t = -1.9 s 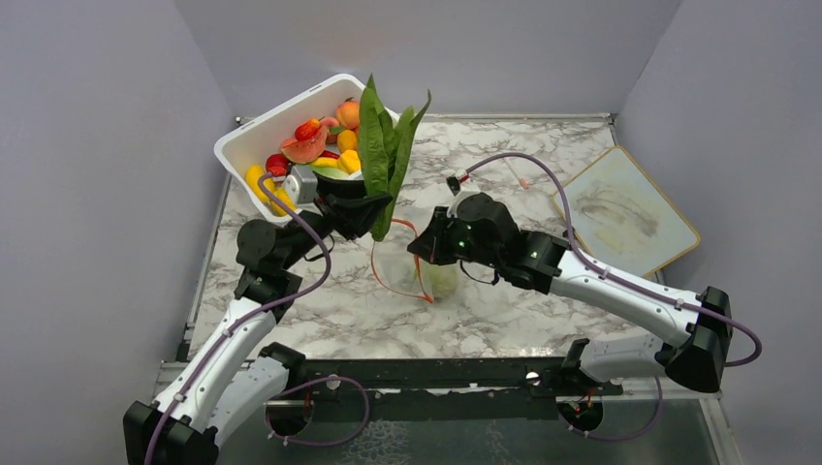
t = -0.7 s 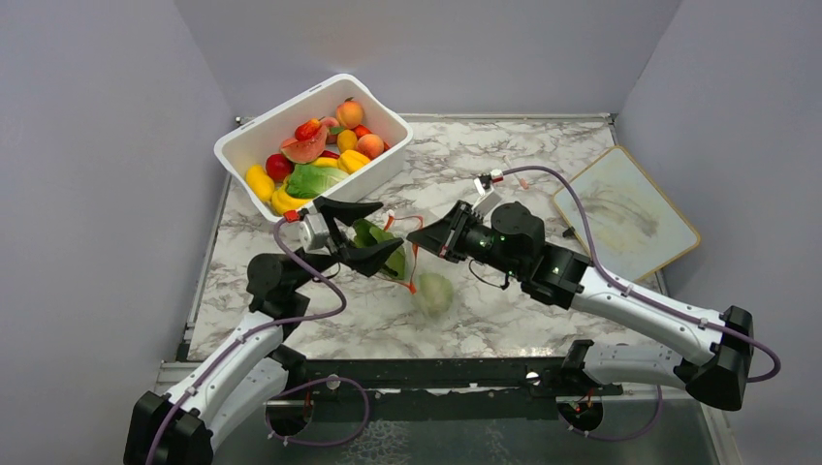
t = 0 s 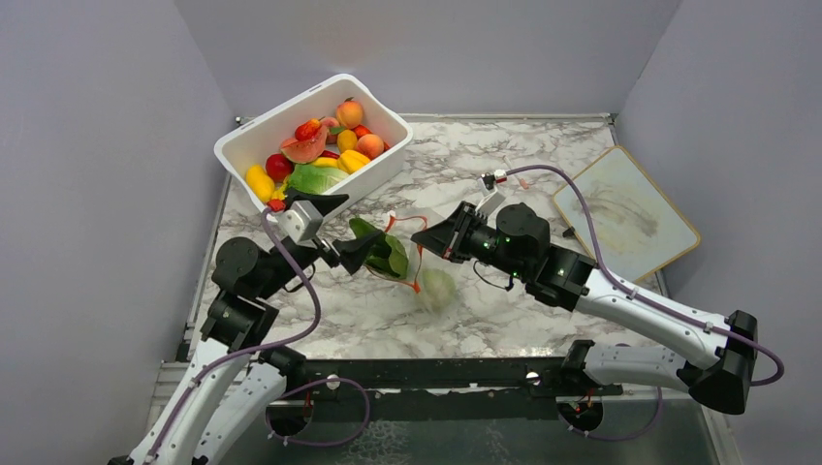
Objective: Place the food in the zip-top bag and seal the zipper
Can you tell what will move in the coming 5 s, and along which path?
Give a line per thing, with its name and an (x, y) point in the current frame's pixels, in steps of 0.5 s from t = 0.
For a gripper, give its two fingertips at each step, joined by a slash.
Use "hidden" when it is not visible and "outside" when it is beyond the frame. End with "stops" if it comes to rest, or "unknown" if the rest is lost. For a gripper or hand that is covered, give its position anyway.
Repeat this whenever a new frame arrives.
clear zip-top bag with orange zipper: (419, 263) (414, 257) (410, 260) (406, 264) (398, 262) (401, 267) (391, 259) (396, 260) (379, 254) (385, 258) (395, 263)
pale green cabbage: (435, 288) (432, 281) (426, 287) (421, 293) (411, 288) (407, 299) (405, 280) (406, 287) (384, 288) (394, 289) (409, 291)
robot's left gripper: (353, 196)/(383, 229) (364, 220)/(389, 243) (378, 230)/(378, 231) (381, 230)/(381, 230) (380, 235)/(380, 235) (383, 239)/(383, 239) (377, 233)/(377, 233) (388, 232)/(388, 232) (357, 199)/(386, 221) (345, 228)/(363, 232) (342, 232)/(360, 232)
robot's right gripper: (413, 236)/(414, 236) (411, 229)/(412, 229) (411, 235)/(412, 236) (405, 244)/(406, 245) (390, 249)/(390, 249) (380, 246)/(381, 246) (374, 247)/(375, 247) (359, 234)/(360, 234) (387, 211)/(388, 211) (395, 214)/(396, 214) (396, 228)/(397, 228)

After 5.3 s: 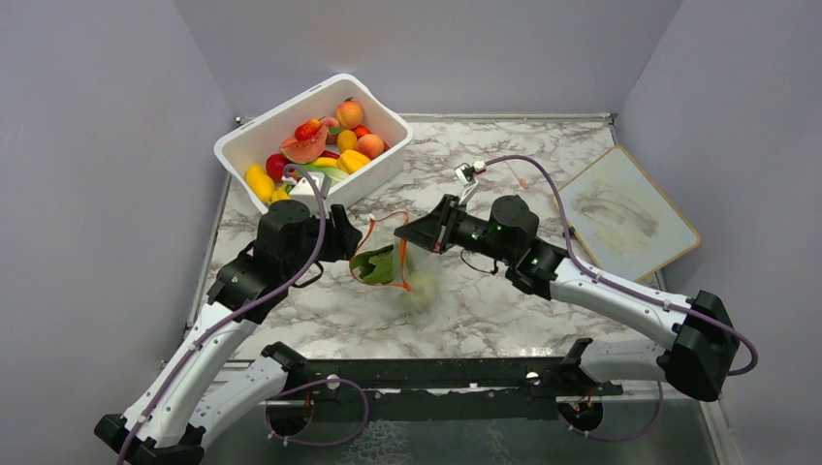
clear zip-top bag with orange zipper: (401, 266) (390, 261) (385, 252) (411, 238) (434, 230) (427, 255) (443, 255) (468, 252) (458, 258) (457, 265) (457, 267)
bunch of long green leaves: (376, 265) (378, 262) (385, 260) (406, 243) (424, 232) (420, 259) (435, 259) (458, 257) (447, 265) (444, 271) (446, 272)
pale green cabbage: (419, 292) (389, 289) (369, 269) (414, 255) (455, 246) (424, 293) (454, 288) (493, 278) (486, 277) stops
robot's left gripper: (342, 231)/(361, 233) (364, 240)/(366, 241) (393, 221)/(393, 221) (395, 221)/(395, 221) (413, 215)/(413, 215) (419, 219)/(419, 219) (419, 219)/(424, 219) (427, 219)/(434, 219) (395, 212)/(418, 217) (342, 178)/(382, 181) (293, 158)/(330, 158)
robot's right gripper: (395, 232)/(396, 232) (395, 234)/(396, 234) (405, 241)/(405, 241) (420, 225)/(421, 225) (445, 205)/(446, 204) (452, 231)/(454, 230) (459, 229)/(460, 228) (475, 219)/(477, 219) (465, 235)/(466, 234) (456, 239)/(457, 239) (455, 242)/(456, 241)

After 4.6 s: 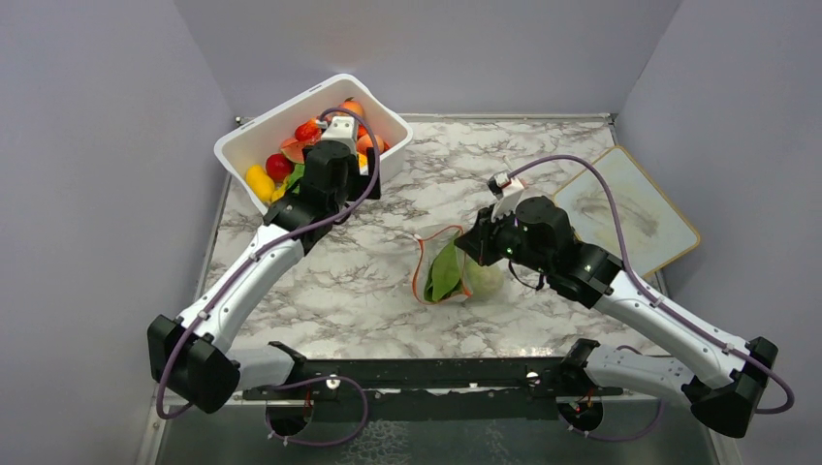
clear zip-top bag with orange zipper: (457, 266) (456, 267) (456, 269) (456, 270) (451, 273) (447, 276) (444, 277) (444, 273) (441, 265) (438, 253) (439, 240)
bunch of long green leaves: (444, 272) (446, 272) (447, 273) (446, 275) (442, 279) (437, 282) (435, 284) (434, 279) (432, 270) (429, 258) (429, 243)
pale green cabbage: (482, 277) (482, 277) (481, 276) (480, 276) (475, 281) (469, 287) (466, 289) (466, 288) (466, 286) (464, 276) (461, 259)
watermelon slice: (306, 146) (306, 146) (306, 146) (306, 146) (309, 145) (313, 143) (312, 137) (322, 133) (360, 161) (387, 203) (401, 232)
robot's left gripper: (336, 173)/(375, 175) (288, 158)/(325, 157) (279, 152)/(313, 152) (277, 144)/(301, 146) (284, 149)/(305, 151) (301, 154)/(310, 155) (302, 147)/(307, 147) (305, 145)/(310, 145) (350, 176)/(355, 177) (373, 218)/(377, 220) (385, 248)/(388, 250)
robot's right gripper: (455, 241)/(456, 240) (455, 242)/(456, 241) (454, 240)/(456, 239) (452, 242)/(453, 242) (453, 242)/(454, 242) (454, 245)/(455, 245) (455, 249)/(456, 248) (454, 242)/(455, 242) (453, 225)/(454, 225) (448, 207)/(450, 207) (448, 198)/(450, 197)

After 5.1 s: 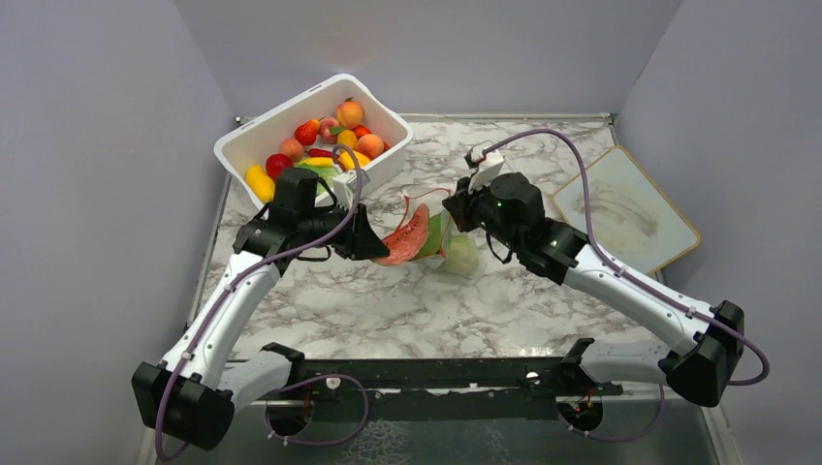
bunch of long green leaves: (429, 239) (418, 253) (412, 256) (411, 252) (414, 251) (416, 247) (414, 248) (415, 246) (418, 244) (420, 241) (424, 257)
watermelon slice: (405, 240) (406, 233) (408, 228) (417, 231) (428, 238) (432, 238) (428, 238) (431, 237) (434, 237) (438, 236) (440, 246)
robot's left gripper: (387, 249)/(390, 251) (390, 246)/(394, 247) (394, 235)/(399, 237) (408, 235)/(413, 236) (410, 232)/(423, 233) (390, 218)/(408, 222) (388, 239)/(401, 243) (405, 219)/(406, 219) (403, 223)/(403, 223) (404, 225)/(405, 225) (388, 221)/(408, 226)
robot's right gripper: (443, 201)/(445, 200) (427, 216)/(428, 216) (418, 216)/(419, 216) (417, 208)/(418, 208) (428, 204)/(430, 204) (437, 204)/(438, 204) (437, 204)/(438, 204) (436, 210)/(437, 210) (448, 206)/(449, 205) (449, 212)/(450, 211) (449, 218)/(450, 218)

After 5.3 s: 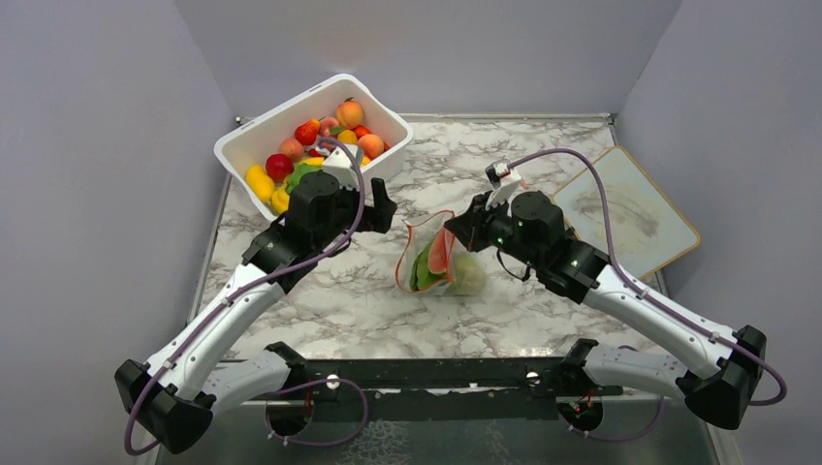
red apple: (279, 166) (279, 166) (279, 166) (279, 166) (279, 166) (279, 166) (279, 166) (280, 165) (285, 162) (303, 161) (346, 190)
robot's left gripper: (361, 198)/(396, 205) (300, 163)/(341, 162) (269, 147)/(302, 143) (257, 152)/(284, 148) (261, 155)/(286, 151) (266, 165)/(292, 161) (268, 165)/(291, 161) (265, 161)/(288, 154) (273, 162)/(296, 154) (289, 156)/(313, 151) (341, 188)/(360, 191)

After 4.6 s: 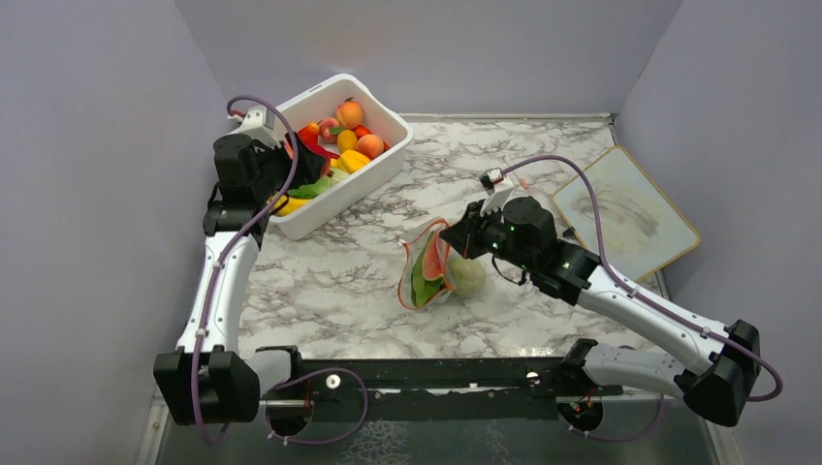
clear zip-top bag with orange zipper: (441, 265) (439, 261) (439, 258) (440, 255) (440, 253) (438, 252) (437, 252) (434, 247) (437, 245) (439, 250) (438, 255)
bunch of long green leaves: (426, 277) (424, 273) (422, 269) (421, 262) (420, 259) (421, 260) (421, 261) (428, 257) (432, 255) (430, 256) (427, 259)
pale green cabbage: (466, 276) (465, 275) (463, 274) (463, 274) (462, 273) (463, 272) (464, 272) (450, 271) (453, 271) (458, 277) (457, 282)
watermelon slice: (435, 258) (435, 256) (435, 254) (437, 251) (438, 251) (439, 253) (439, 253) (446, 248) (451, 246) (451, 250) (449, 255)
red apple: (312, 163) (355, 198) (389, 225) (406, 240) (416, 251) (418, 255) (420, 256) (426, 244) (437, 226) (445, 223) (445, 228)
robot's left gripper: (299, 160)/(322, 157) (352, 194)/(369, 199) (389, 223)/(401, 230) (408, 240)/(422, 247) (406, 242)/(424, 250) (401, 225)/(425, 239) (394, 241)/(411, 249) (406, 246)/(406, 246) (411, 231)/(411, 231) (408, 232)/(412, 233) (389, 204)/(421, 213)
robot's right gripper: (442, 231)/(443, 231) (442, 221)/(443, 221) (443, 220)/(444, 220) (443, 219)/(445, 218) (443, 219)/(444, 219) (444, 218)/(445, 218) (446, 218)/(447, 217) (446, 218)/(447, 218) (453, 220)/(455, 219) stops

